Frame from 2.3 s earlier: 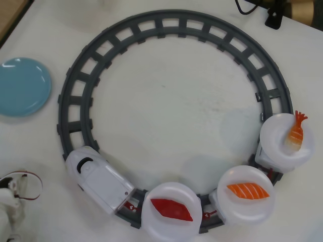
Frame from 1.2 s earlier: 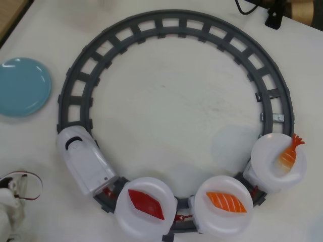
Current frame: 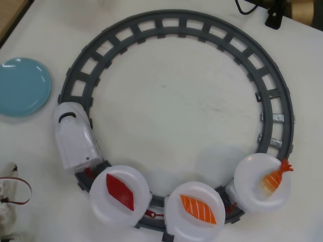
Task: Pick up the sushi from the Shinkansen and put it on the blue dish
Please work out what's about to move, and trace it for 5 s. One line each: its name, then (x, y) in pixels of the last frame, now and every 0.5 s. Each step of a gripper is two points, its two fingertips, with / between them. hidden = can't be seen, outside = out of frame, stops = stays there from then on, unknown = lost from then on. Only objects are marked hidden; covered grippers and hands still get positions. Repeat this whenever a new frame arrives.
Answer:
red tuna sushi: (120, 192) (110, 184) (101, 176) (93, 167) (86, 157) (79, 148) (75, 138) (72, 127) (70, 116) (70, 100) (53, 84)
orange salmon sushi: (198, 209) (185, 210) (172, 209) (159, 207) (147, 204) (135, 200) (124, 195) (113, 188) (104, 180) (95, 171) (87, 161)
shrimp sushi: (274, 179) (265, 188) (256, 196) (245, 204) (233, 208) (222, 213) (208, 216) (195, 218) (182, 219) (167, 217) (153, 214)
white Shinkansen toy locomotive: (76, 137) (74, 126) (72, 115) (71, 104) (73, 95) (75, 85) (78, 76) (82, 68) (86, 60) (92, 53) (99, 45)
train car with white plate: (121, 197) (110, 189) (101, 181) (93, 172) (86, 163) (80, 154) (74, 143) (70, 132) (68, 121) (67, 110) (68, 98)
train car with white plate: (195, 212) (182, 213) (169, 212) (156, 210) (144, 206) (132, 202) (121, 196) (111, 190) (102, 182) (93, 173) (85, 163)
train car with white plate: (261, 184) (252, 190) (242, 197) (231, 202) (220, 206) (209, 210) (196, 212) (183, 213) (171, 213) (158, 211) (145, 207)
white robot gripper: (15, 166)/(12, 168) (10, 148)/(7, 153) (15, 135)/(12, 144) (28, 126)/(24, 142) (43, 128)/(38, 147) (58, 130)/(52, 151) (68, 125)/(55, 155) (74, 118)/(62, 157) (75, 108)/(74, 148) (73, 94)/(73, 128) (56, 80)/(55, 110)

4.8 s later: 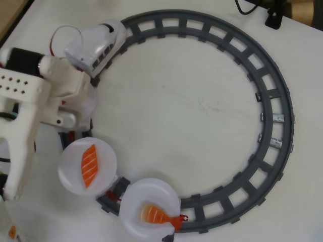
red tuna sushi: (70, 87) (27, 81) hidden (5, 88) (8, 87) (10, 88) stops
orange salmon sushi: (89, 165) (82, 155) (77, 145) (73, 134) (71, 123) (69, 112) (68, 101) (69, 91) (71, 80) (74, 69) (78, 59)
shrimp sushi: (159, 215) (145, 211) (132, 207) (120, 201) (109, 193) (98, 185) (88, 176) (80, 167) (74, 155) (68, 144) (65, 132)
white Shinkansen toy locomotive: (96, 48) (104, 41) (112, 35) (120, 31) (129, 26) (139, 22) (148, 19) (158, 16) (169, 15) (179, 15) (188, 15)
train car with white plate: (68, 103) (69, 92) (71, 82) (75, 72) (80, 63) (86, 55) (92, 47) (99, 39) (106, 32) (115, 26) (123, 20)
train car with white plate: (88, 167) (81, 157) (76, 147) (72, 136) (70, 125) (68, 114) (68, 104) (69, 94) (71, 84) (74, 74) (79, 65)
train car with white plate: (150, 209) (137, 204) (126, 200) (116, 193) (107, 186) (97, 177) (89, 169) (82, 159) (77, 148) (72, 138) (69, 127)
white robot gripper: (72, 82)/(72, 112) (31, 76)/(29, 107) (0, 82)/(0, 107) (10, 80)/(6, 109) (10, 78)/(8, 105) (4, 73)/(6, 99) (0, 91)/(7, 114) (3, 132)/(7, 149) (12, 157)/(12, 167) (20, 169)/(18, 174) (25, 174)/(23, 177)

